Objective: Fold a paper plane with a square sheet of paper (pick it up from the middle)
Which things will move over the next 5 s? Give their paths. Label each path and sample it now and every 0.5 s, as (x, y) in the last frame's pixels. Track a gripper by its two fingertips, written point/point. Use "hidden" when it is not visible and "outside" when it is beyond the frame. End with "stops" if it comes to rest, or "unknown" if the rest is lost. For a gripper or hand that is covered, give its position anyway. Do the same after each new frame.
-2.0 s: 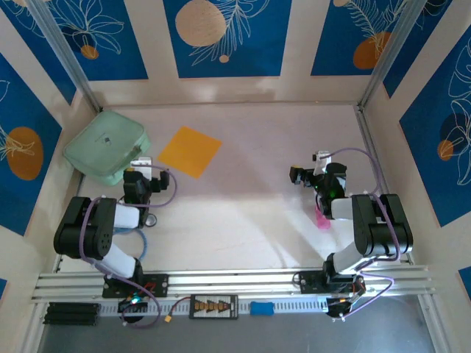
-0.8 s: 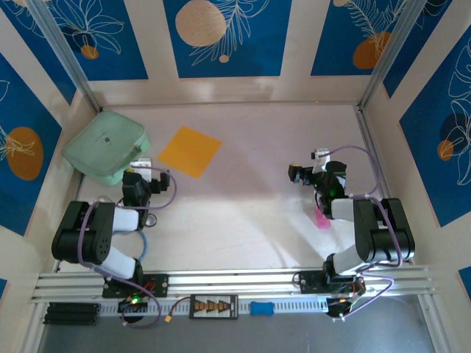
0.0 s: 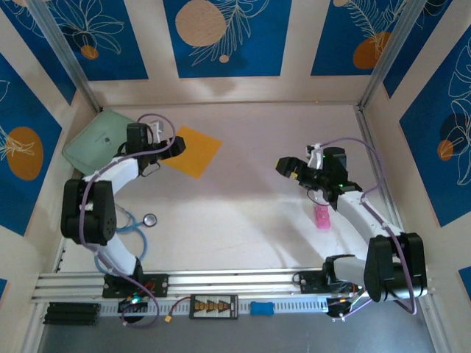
orange square paper sheet: (190, 152) (191, 152) (193, 154) (197, 163) (203, 178) (208, 193) (212, 195) (220, 201) (222, 205) stops
robot's left gripper: (167, 149)/(183, 144) (183, 151)/(198, 145) (187, 163)/(204, 158) (197, 180)/(216, 175) (206, 205)/(227, 197) (197, 180)/(220, 180) (199, 194)/(220, 193) (212, 205)/(236, 201) (208, 194)/(233, 198) (209, 198)/(234, 201) (210, 199)/(235, 201)
robot's right gripper: (277, 165)/(292, 173) (264, 175)/(280, 184) (262, 183)/(279, 192) (265, 186)/(283, 196) (267, 188)/(285, 199) (261, 186)/(279, 193) (269, 181)/(289, 189) (281, 184)/(298, 196) (270, 193)/(289, 203) (267, 195)/(287, 206) (266, 196)/(286, 207)

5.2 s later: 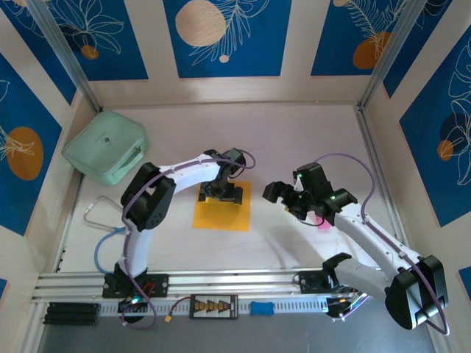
orange square paper sheet: (222, 205) (222, 205) (222, 205) (223, 205) (226, 204) (240, 198) (251, 196) (253, 197) (254, 200) (250, 201) (246, 201)
robot's left gripper: (209, 201)/(233, 203) (209, 202)/(233, 203) (209, 202)/(233, 204) (211, 202)/(232, 204) (218, 202)/(229, 202) (236, 193)/(244, 192) (248, 196)/(254, 193) (248, 195)/(254, 191) (247, 200)/(253, 197) (244, 200)/(254, 196) (234, 199)/(245, 198)
robot's right gripper: (266, 196)/(286, 207) (266, 196)/(286, 208) (268, 195)/(288, 206) (271, 193)/(292, 204) (276, 193)/(295, 206) (278, 191)/(295, 203) (279, 189)/(294, 199) (279, 193)/(292, 203) (273, 195)/(285, 205) (271, 199)/(283, 208) (265, 201)/(276, 210)

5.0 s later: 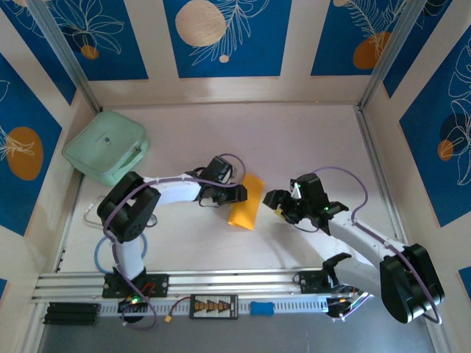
robot's right gripper: (265, 201)/(276, 210) (258, 205)/(266, 211) (256, 203)/(260, 206) (253, 203)/(254, 204) (257, 206)/(257, 207) (256, 205)/(256, 205) (256, 205)/(256, 205) (256, 204)/(257, 205) (273, 186)/(275, 188) (275, 196)/(278, 198) (274, 197)/(277, 199)

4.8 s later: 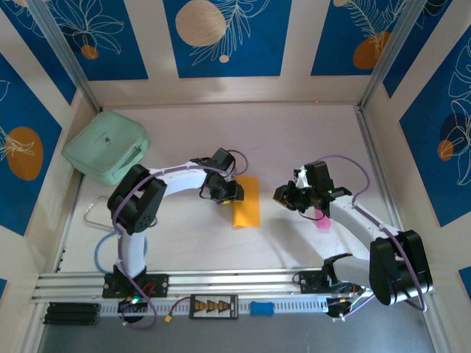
robot's left gripper: (231, 202)/(240, 200) (231, 202)/(240, 200) (230, 202)/(241, 201) (231, 202)/(241, 201) (231, 202)/(241, 201) (230, 202)/(241, 201) (231, 202)/(241, 201) (227, 194)/(239, 193) (247, 188)/(248, 188) (248, 194)/(248, 194) (243, 201)/(243, 201)
robot's right gripper: (274, 197)/(277, 199) (274, 197)/(276, 200) (273, 198)/(276, 200) (273, 198)/(276, 200) (267, 202)/(267, 203) (254, 198)/(255, 198) (252, 203)/(252, 203) (258, 200)/(258, 200) stops

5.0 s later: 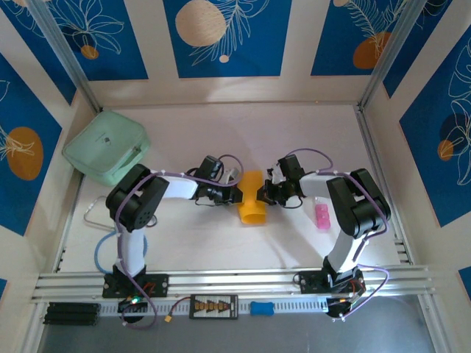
robot's left gripper: (243, 201)/(243, 201) (245, 200)/(245, 200) (241, 207)/(242, 207) (247, 206)/(247, 206) (243, 214)/(243, 214) (245, 212)/(245, 212) (242, 219)/(242, 219) (238, 225)/(238, 225) (243, 217)/(243, 216) (242, 225)/(242, 225) (239, 212)/(239, 212)

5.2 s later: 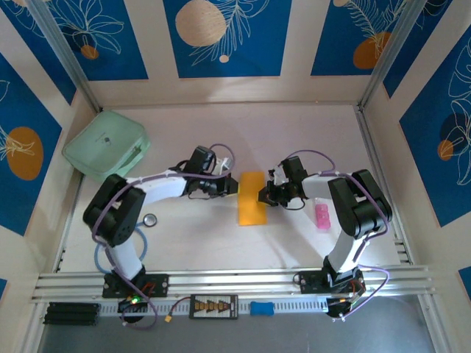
robot's left gripper: (240, 192)/(240, 192) (245, 190)/(246, 190) (243, 193)/(244, 193) (242, 187)/(242, 187) (242, 185)/(243, 185) (242, 183)/(243, 183) (239, 179)/(239, 179) (237, 176)/(238, 176) (234, 170)/(235, 170) (229, 167)/(230, 167) (242, 178)/(243, 178)
robot's right gripper: (258, 201)/(258, 201) (258, 201)/(258, 201) (258, 201)/(258, 201) (258, 201)/(258, 201) (258, 201)/(258, 201) (258, 201)/(258, 201) (258, 201)/(258, 201) (258, 201)/(258, 201) (258, 201)/(258, 201) (257, 201)/(258, 202) (264, 207)/(269, 210)

